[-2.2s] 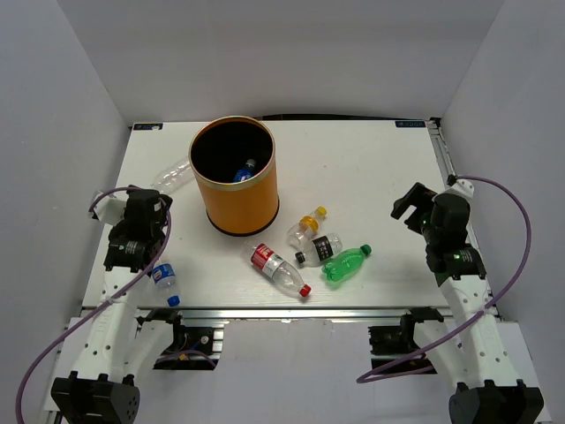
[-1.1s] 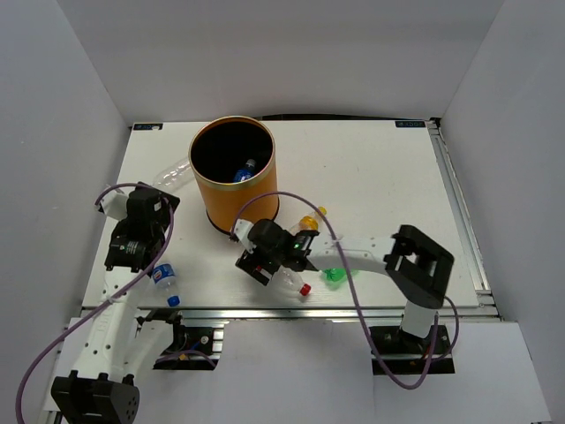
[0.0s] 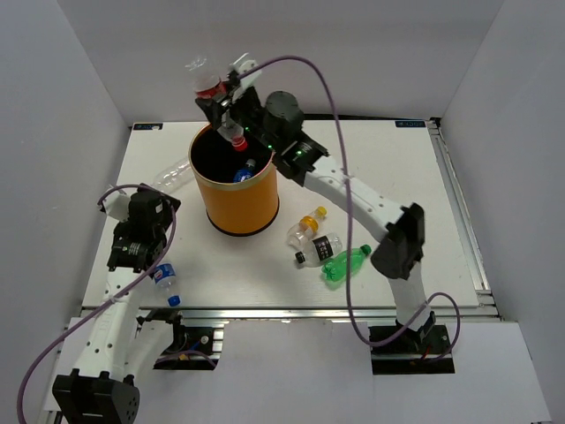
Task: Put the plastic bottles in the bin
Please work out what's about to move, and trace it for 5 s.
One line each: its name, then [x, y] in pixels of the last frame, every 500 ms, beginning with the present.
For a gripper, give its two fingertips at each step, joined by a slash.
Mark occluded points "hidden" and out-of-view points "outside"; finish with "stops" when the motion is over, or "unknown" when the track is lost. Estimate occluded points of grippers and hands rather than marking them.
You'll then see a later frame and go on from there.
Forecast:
red-label bottle: [218, 102] [218, 164] [221, 174] [223, 184] stops
green bottle: [345, 265] [345, 265] [345, 265] [345, 265] [349, 229] [303, 178] [209, 133] hidden hidden hidden hidden
black-label bottle: [320, 250] [320, 250] [320, 250] [320, 250] [320, 250] [320, 250] [320, 250] [320, 250] [320, 250] [317, 250] [314, 240]
robot's right gripper: [196, 100]/[213, 85] [220, 112]/[249, 92] [339, 231]/[367, 233] [342, 259]/[367, 269] [349, 261]/[366, 269] [292, 158]/[312, 155] [212, 155]/[236, 138] [287, 188]/[315, 174] [326, 235]/[353, 244] [316, 242]/[337, 256] [318, 230]/[333, 241]

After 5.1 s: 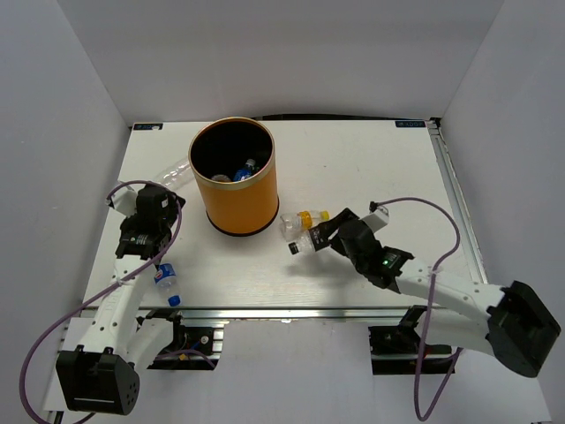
black-label bottle: [313, 238] [276, 170] [242, 164] hidden hidden hidden hidden hidden hidden hidden hidden
yellow-cap bottle: [303, 222] [303, 222] [304, 225] [304, 228] [305, 231] [307, 203] [277, 136] [236, 132] [224, 164] stops
robot's left gripper: [157, 222]/[173, 197] [157, 224]/[174, 199] [154, 225]/[170, 199] [156, 225]/[171, 199] [155, 226]/[171, 200] [154, 225]/[170, 200] [153, 228]/[169, 202] [152, 218]/[171, 194] [150, 153]/[178, 146] [167, 142]/[190, 152] [173, 164]/[193, 171]
robot's right gripper: [320, 224]/[335, 235] [253, 112]/[276, 109] [235, 124]/[264, 113] [310, 198]/[337, 203] [295, 216]/[317, 227] [292, 212]/[307, 219] [282, 98]/[302, 97] [213, 143]/[236, 127] [281, 154]/[309, 136] [315, 184]/[342, 171] [324, 201]/[349, 188]

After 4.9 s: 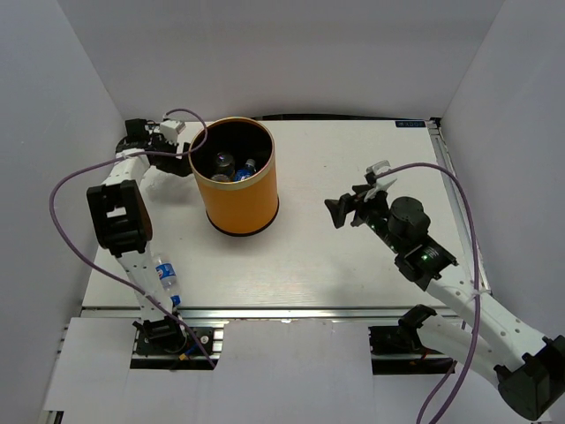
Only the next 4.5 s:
red-label bottle: [223, 185] [223, 185] [223, 185] [223, 185] [223, 184] [214, 176] [211, 170] stops
clear unlabelled bottle: [174, 177] [174, 178] [171, 173] [163, 117] [228, 105] [241, 159] [244, 163] stops
robot's left gripper: [173, 162]/[193, 170] [173, 165]/[193, 172] [175, 172]/[190, 176] [143, 86]/[167, 89] [234, 99]/[255, 112] [238, 115]/[265, 134] [183, 93]/[217, 99] [148, 125]/[174, 116] [156, 173]/[178, 160] [154, 171]/[176, 158]
robot's right gripper: [325, 199]/[352, 186] [327, 201]/[352, 188] [334, 197]/[360, 186] [337, 196]/[362, 186] [342, 195]/[369, 186] [344, 194]/[371, 186] [345, 193]/[373, 186] [350, 195]/[378, 190] [350, 200]/[378, 195] [352, 194]/[380, 190]

